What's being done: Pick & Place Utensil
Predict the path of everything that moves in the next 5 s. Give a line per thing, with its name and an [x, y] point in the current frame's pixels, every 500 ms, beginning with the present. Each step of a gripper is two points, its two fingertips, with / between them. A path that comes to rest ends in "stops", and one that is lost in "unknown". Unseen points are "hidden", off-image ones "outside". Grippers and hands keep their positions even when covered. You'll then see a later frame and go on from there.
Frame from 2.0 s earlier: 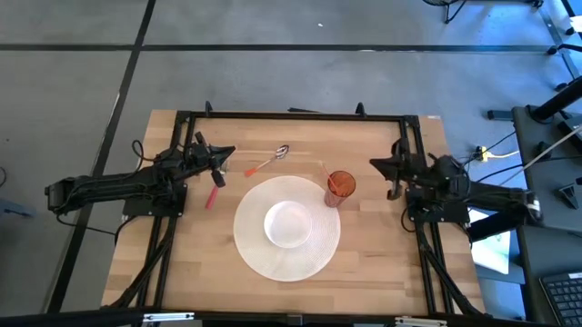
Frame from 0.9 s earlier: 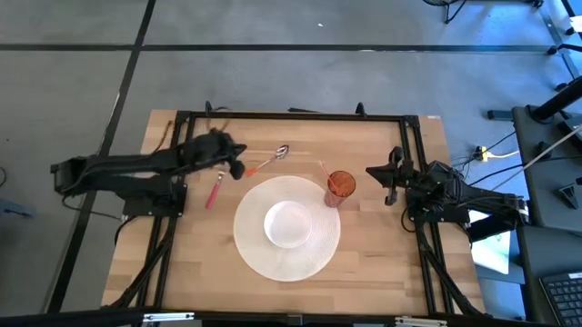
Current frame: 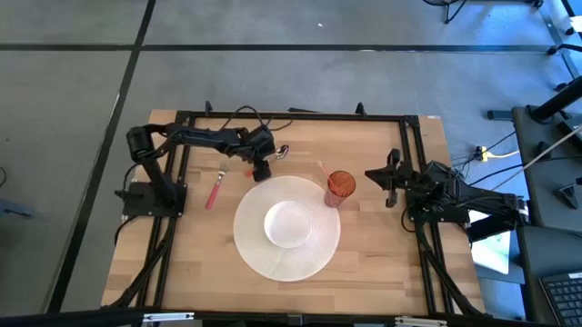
orange-handled spoon: [267, 161] [267, 161] hidden hidden hidden [274, 196] [277, 203] [278, 207] [280, 211] [285, 218] [285, 218]
robot's left gripper: [265, 157]/[268, 166] [267, 159]/[269, 166] [266, 159]/[266, 159] [266, 156]/[266, 156] [270, 179]/[270, 179] [271, 195]/[271, 195] [277, 205]/[277, 205] [278, 210]/[278, 210] [277, 212]/[276, 212] [276, 206]/[274, 206] [242, 172]/[242, 172]

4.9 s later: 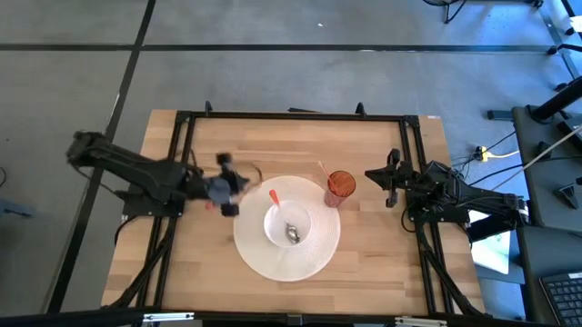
pink-handled fork: [216, 185] [216, 185] [216, 185] [216, 185] [216, 185] [216, 185] [216, 185] [217, 185] [218, 186] [227, 184] [245, 192]
robot's left gripper: [250, 182]/[250, 182] [232, 167]/[232, 167] [241, 158]/[241, 158] [238, 150]/[238, 150] [227, 170]/[227, 170] [220, 179]/[223, 182] [213, 183]/[221, 189] [212, 184]/[220, 190] [217, 188]/[219, 190] [227, 183]/[228, 185] [239, 184]/[240, 186]

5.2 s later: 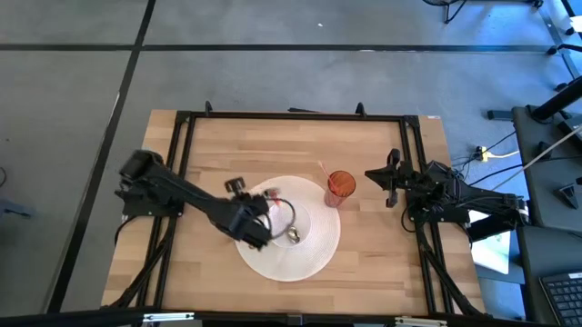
pink-handled fork: [253, 199] hidden [270, 222] [274, 225] stops
robot's left gripper: [249, 197]/[249, 199] [268, 217]/[268, 220] [271, 221]/[271, 223] [274, 223]/[274, 226] [276, 217]/[275, 225] [255, 205]/[255, 205] [245, 181]/[245, 182] [222, 177]/[222, 177] [223, 184]/[223, 184] [228, 193]/[228, 194] [228, 192]/[228, 192]

